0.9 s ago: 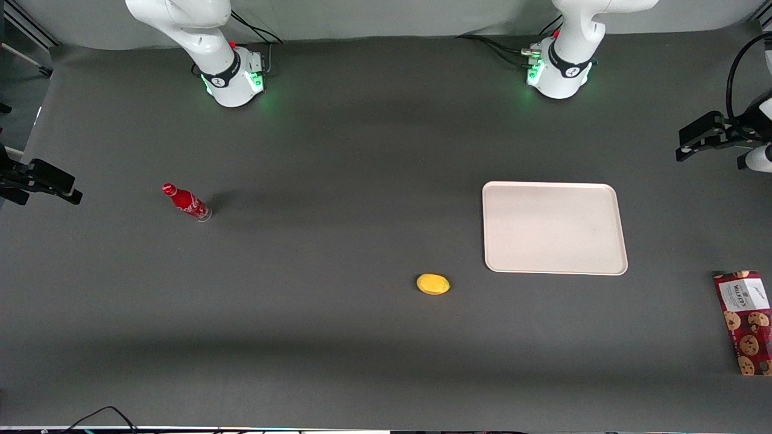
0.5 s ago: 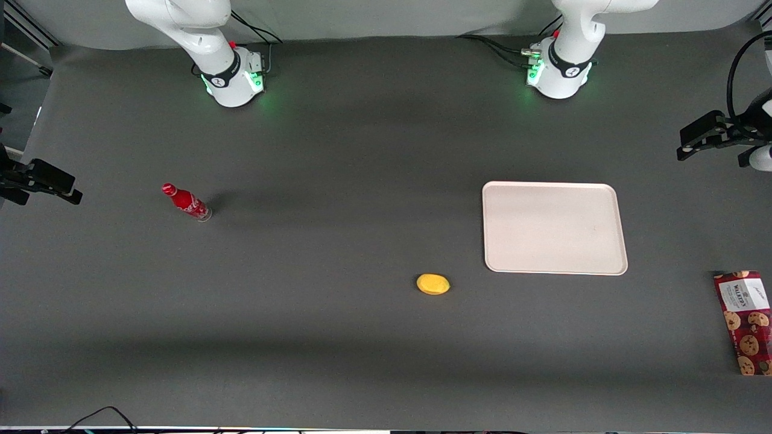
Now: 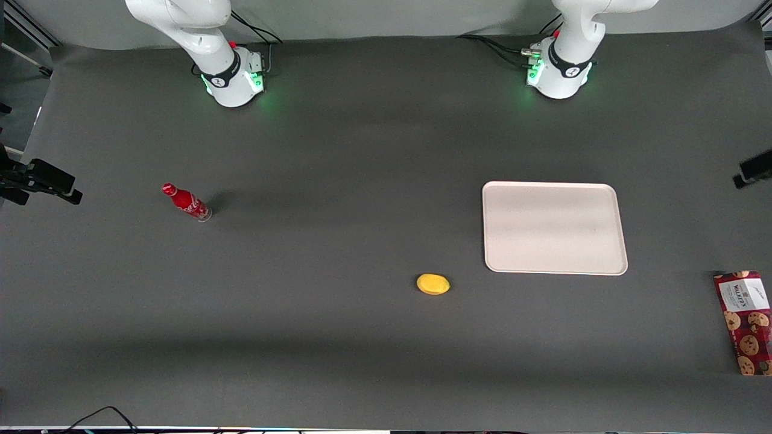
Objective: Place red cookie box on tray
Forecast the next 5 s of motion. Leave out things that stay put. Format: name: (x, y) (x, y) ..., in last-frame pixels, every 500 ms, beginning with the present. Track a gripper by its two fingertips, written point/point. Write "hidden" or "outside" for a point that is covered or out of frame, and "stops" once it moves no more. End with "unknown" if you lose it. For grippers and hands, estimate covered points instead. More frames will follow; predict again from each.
red cookie box: (748, 323) (748, 323) (748, 323) (748, 323) (748, 321) (761, 312) hidden (767, 169) (707, 192) (636, 220) (610, 229)
right gripper: (737, 187)/(733, 178) outside outside (747, 304)/(746, 292) (742, 309)/(740, 296) (759, 303)/(757, 288) outside outside outside (607, 224)/(603, 212) (604, 226)/(600, 214)

